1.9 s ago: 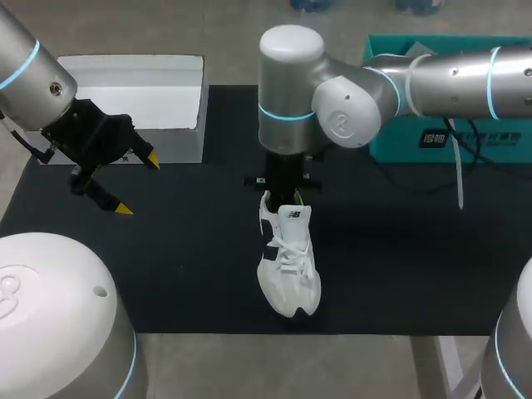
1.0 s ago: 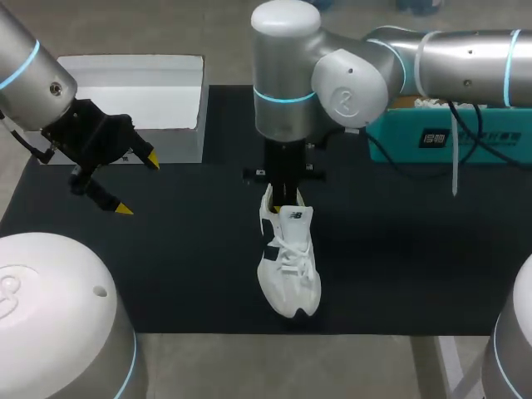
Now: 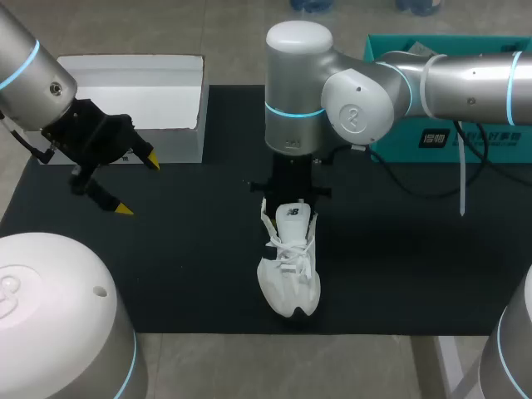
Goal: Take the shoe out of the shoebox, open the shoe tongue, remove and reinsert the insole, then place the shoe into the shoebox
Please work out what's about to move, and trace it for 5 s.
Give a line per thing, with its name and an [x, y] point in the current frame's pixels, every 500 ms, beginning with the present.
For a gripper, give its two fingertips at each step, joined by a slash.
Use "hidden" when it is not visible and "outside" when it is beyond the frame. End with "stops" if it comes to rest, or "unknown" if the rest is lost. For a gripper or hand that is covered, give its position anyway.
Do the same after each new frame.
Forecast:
robot's right gripper: [276, 230]/[299, 232] [267, 227]/[307, 229] [264, 206]/[306, 206] [267, 185]/[309, 184] [288, 223]/[297, 223] [292, 224]/[292, 224] [283, 207]/[290, 205] [268, 212]/[301, 193] [266, 211]/[290, 181] [282, 211]/[288, 176] [292, 207]/[288, 172]

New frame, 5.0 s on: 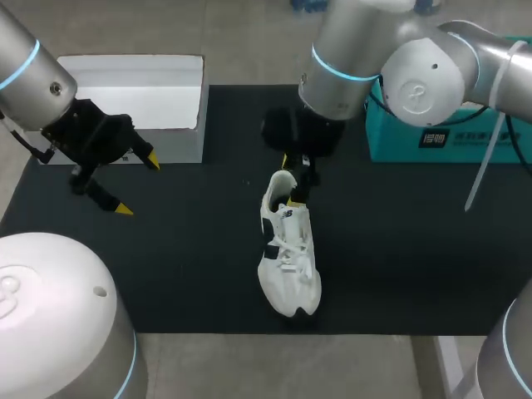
white sneaker: [288, 249] [288, 249] [288, 249] [288, 249] [288, 249] [289, 249] [293, 248] [300, 223] [320, 185] [318, 181] [333, 165]
robot's right gripper: [292, 207]/[288, 172] [289, 191]/[284, 159] [287, 196]/[284, 167] [284, 201]/[282, 173] [285, 198]/[283, 170] [283, 188]/[283, 180] [282, 189]/[282, 185] [287, 156]/[287, 151] [298, 112]/[298, 108] [297, 109]/[297, 106] [318, 100]/[318, 96]

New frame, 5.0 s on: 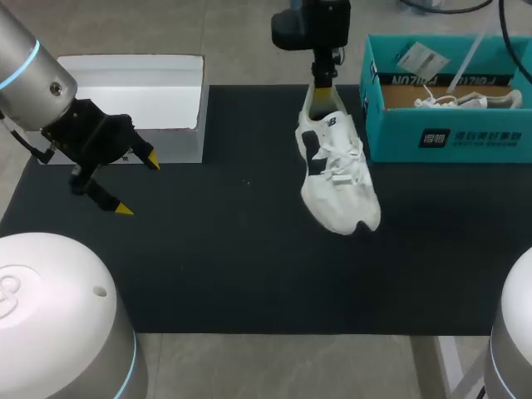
white sneaker: [336, 163] [417, 118] [488, 73] [501, 49] [496, 37] [482, 37] [473, 37] [452, 24] [455, 20] [462, 18] [460, 22]
robot's right gripper: [323, 96]/[322, 93] [408, 52]/[407, 49] [477, 12]/[477, 9] outside outside outside outside outside outside [530, 4]/outside [529, 6]/outside

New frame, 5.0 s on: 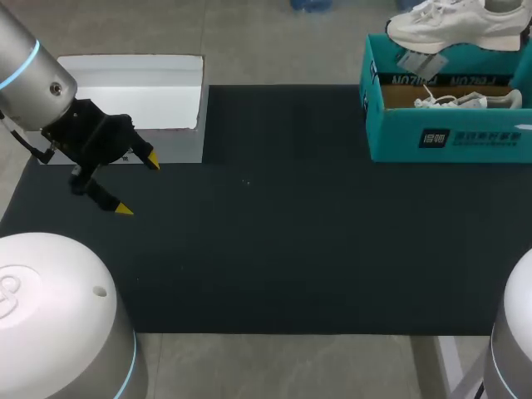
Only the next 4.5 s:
white sneaker: [460, 22] [464, 25] [462, 38] [461, 51] [457, 63] [451, 74] [447, 83] [446, 86] stops
robot's right gripper: [528, 6]/outside [530, 10]/outside [524, 34]/[528, 34] [522, 43]/[526, 43] [517, 48]/[521, 48] [511, 62]/[515, 62] [507, 74]/[511, 74] [506, 79]/[509, 79] [505, 82]/[509, 82] [497, 73]/[520, 75]

